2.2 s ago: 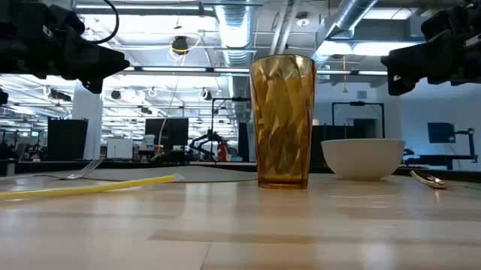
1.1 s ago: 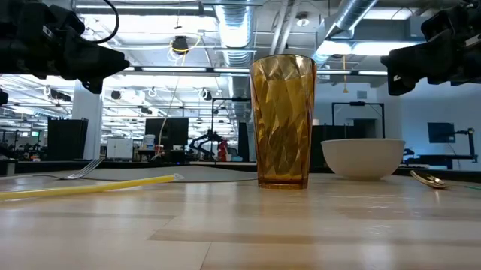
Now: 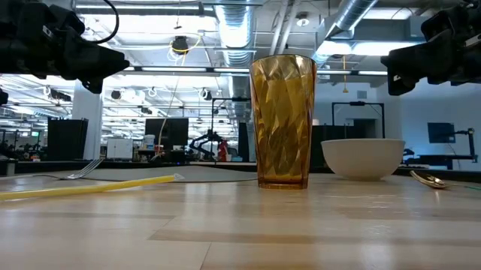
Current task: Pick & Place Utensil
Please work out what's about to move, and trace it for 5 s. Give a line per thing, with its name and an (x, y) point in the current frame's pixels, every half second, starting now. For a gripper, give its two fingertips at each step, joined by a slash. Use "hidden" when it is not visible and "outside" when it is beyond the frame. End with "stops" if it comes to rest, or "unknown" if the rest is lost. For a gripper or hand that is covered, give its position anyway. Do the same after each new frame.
robot's left gripper: (128, 64)/(123, 58) (128, 64)/(123, 58) (128, 64)/(123, 58) (128, 64)/(123, 58) (128, 64)/(123, 58) (128, 64)/(123, 58) (128, 64)/(123, 58) (128, 64)/(123, 58) (128, 62)/(123, 58) (128, 59)/(124, 55) (126, 30)/(121, 22)

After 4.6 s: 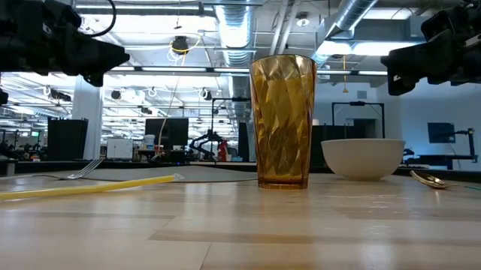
white bowl: (363, 159) (363, 159) (363, 159) (363, 159) (363, 159) (363, 159) (363, 159) (363, 159) (363, 159) (328, 109) (255, 98)
robot's left gripper: (129, 55)/(124, 50) (127, 33)/(122, 25) (142, 33)/(139, 24) (154, 17)/(152, 10) (154, 20)/(153, 15) (152, 26)/(154, 23) (157, 11)/(158, 6) (167, 50)/(166, 45) (166, 46)/(165, 39) stops
robot's right gripper: (388, 57)/(382, 61) (388, 57)/(382, 60) (389, 42)/(383, 45) (363, 54)/(362, 56) (352, 62)/(351, 65) (348, 64)/(346, 68) (348, 78)/(347, 86) (358, 130)/(358, 133) (362, 151)/(361, 152) (320, 96)/(320, 96) (237, 45)/(237, 46)

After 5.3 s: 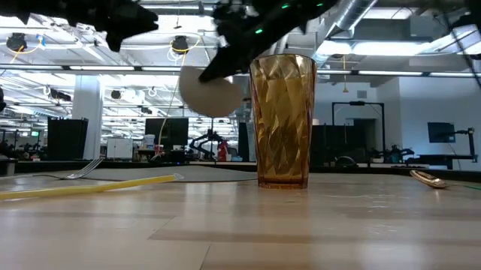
white bowl: (212, 92) (171, 126) (176, 154) stops
fork with red handle: (29, 175) (29, 175) (29, 175) (29, 175) (29, 175) (29, 175) (29, 175) (29, 175) (29, 175) (29, 175) (18, 176)
robot's left gripper: (157, 25)/(157, 19) (152, 25)/(152, 18) (152, 25)/(152, 17) (152, 24)/(152, 17) (152, 26)/(151, 19) (152, 30)/(151, 23) (158, 64)/(157, 57) (141, 81)/(140, 75) (60, 125)/(58, 116) (4, 172)/(2, 170) outside
robot's right gripper: (198, 79)/(198, 79) (157, 116)/(157, 116) (163, 138)/(164, 138) (161, 121)/(163, 121) (214, 32)/(215, 33) (283, 28)/(283, 33) (301, 33)/(302, 37) (282, 60)/(284, 64) (274, 45)/(277, 49) stops

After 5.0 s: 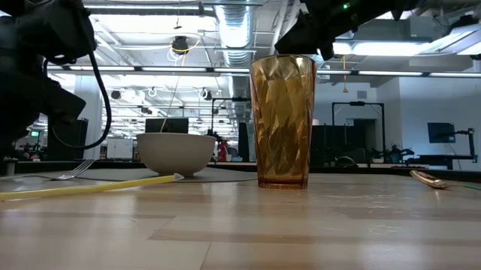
fork with red handle: (18, 176) (17, 176) (21, 175) (52, 157) (112, 98) (131, 102) (138, 110) (143, 128) (160, 140) (156, 137) (156, 137)
robot's left gripper: outside outside outside (39, 154)/(38, 153) (109, 95)/(109, 95) (141, 85)/(141, 85) (132, 105)/(132, 105) (130, 120)/(133, 119) (132, 104)/(139, 99) (148, 86)/(152, 81) (156, 54)/(158, 49)
robot's right gripper: (274, 47)/(277, 51) (274, 47)/(277, 51) (275, 47)/(277, 51) (274, 47)/(277, 51) (275, 47)/(277, 50) (275, 47)/(277, 50) (275, 50)/(278, 52) (276, 52)/(279, 54) (276, 52)/(279, 54) (276, 52)/(279, 54) (286, 69)/(289, 73)

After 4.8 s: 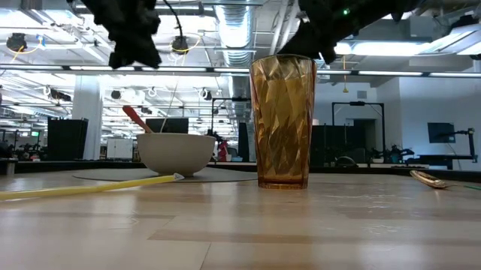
gold spoon with green handle: (463, 185) (463, 185) (463, 185) (462, 185) (459, 186) (456, 186) (436, 136) (345, 52) (262, 58) (243, 86) (224, 114)
tall amber cup: (283, 121) (283, 121) (283, 121) (281, 122) (277, 122) (273, 122) stops
robot's left gripper: (157, 67)/(159, 62) (154, 46)/(155, 41) (155, 47)/(156, 43) (157, 46)/(158, 41) (157, 46)/(158, 42) (157, 46)/(158, 42) (157, 46)/(158, 41) (159, 44)/(160, 40) (162, 41)/(163, 37) stops
robot's right gripper: (277, 55)/(280, 58) (312, 86)/(315, 91) (463, 137)/(475, 141) outside outside outside (460, 140)/(460, 140) (349, 57)/(349, 57) (262, 64)/(262, 64) (234, 95)/(234, 95) (229, 111)/(229, 111)

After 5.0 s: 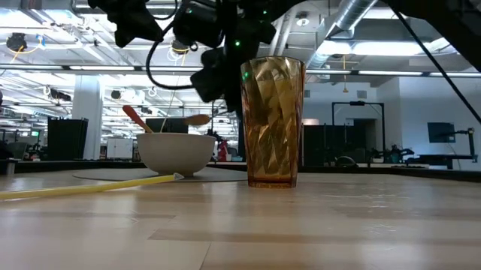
gold spoon with green handle: (224, 114) (212, 119) (200, 122) (195, 146) stops
robot's right gripper: (229, 111)/(229, 111) (217, 118)/(217, 118) (204, 120)/(204, 120) (203, 125)/(199, 121) (207, 111)/(204, 106) (233, 41)/(233, 38) outside (274, 25)/(273, 33) (279, 58)/(278, 63) (275, 56)/(274, 62) (269, 89)/(269, 94)

